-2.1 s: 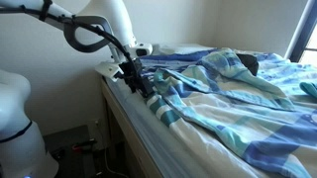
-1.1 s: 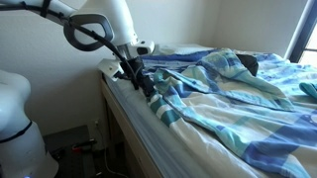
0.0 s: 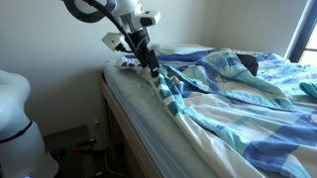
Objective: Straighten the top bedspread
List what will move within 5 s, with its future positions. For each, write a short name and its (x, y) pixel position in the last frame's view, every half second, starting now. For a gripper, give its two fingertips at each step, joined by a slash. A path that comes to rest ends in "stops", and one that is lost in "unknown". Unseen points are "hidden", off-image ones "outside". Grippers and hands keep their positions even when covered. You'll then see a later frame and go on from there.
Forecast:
gripper: (156, 75)/(146, 67) (156, 62)/(145, 56) (171, 57)/(159, 52) (196, 57)/(182, 53) (218, 59)/(203, 52) (240, 69)/(224, 57) (250, 88)/(237, 71) (256, 100)/(243, 81) (266, 108)/(253, 87) (266, 102)/(258, 88) (260, 88)/(259, 86)

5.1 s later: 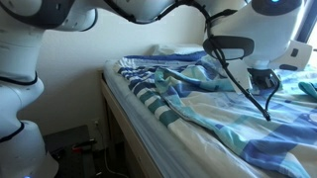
blue checked bedspread: (245, 103) (245, 103) (244, 102) (244, 102) (243, 101) (242, 100) (241, 99) (240, 99) (240, 99) (238, 98) (237, 97)
gripper: (257, 84)/(257, 83) (245, 66)/(244, 66) (222, 58)/(222, 58) (203, 55)/(203, 54) (192, 45)/(192, 45) (185, 35)/(185, 35) (178, 34)/(177, 34) (177, 34)/(176, 34) (177, 34)/(176, 34) (171, 29)/(170, 29) (159, 20)/(159, 20)

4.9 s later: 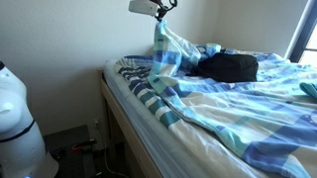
gripper: (161, 21)/(160, 21) (145, 16)/(145, 16) (135, 19)/(134, 19) (130, 24)/(129, 24) (125, 31)/(125, 31) (119, 36)/(119, 36) (115, 40)/(115, 40) (112, 49)/(112, 49) (112, 55)/(112, 54) (112, 56)/(111, 55) (110, 57)/(103, 52)

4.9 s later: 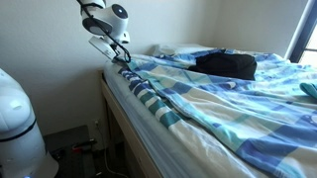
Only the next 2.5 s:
gripper: (110, 58)/(105, 53) (112, 54)/(100, 46) (113, 48)/(99, 41) (116, 43)/(101, 37) (123, 38)/(109, 34) (129, 37)/(116, 35)

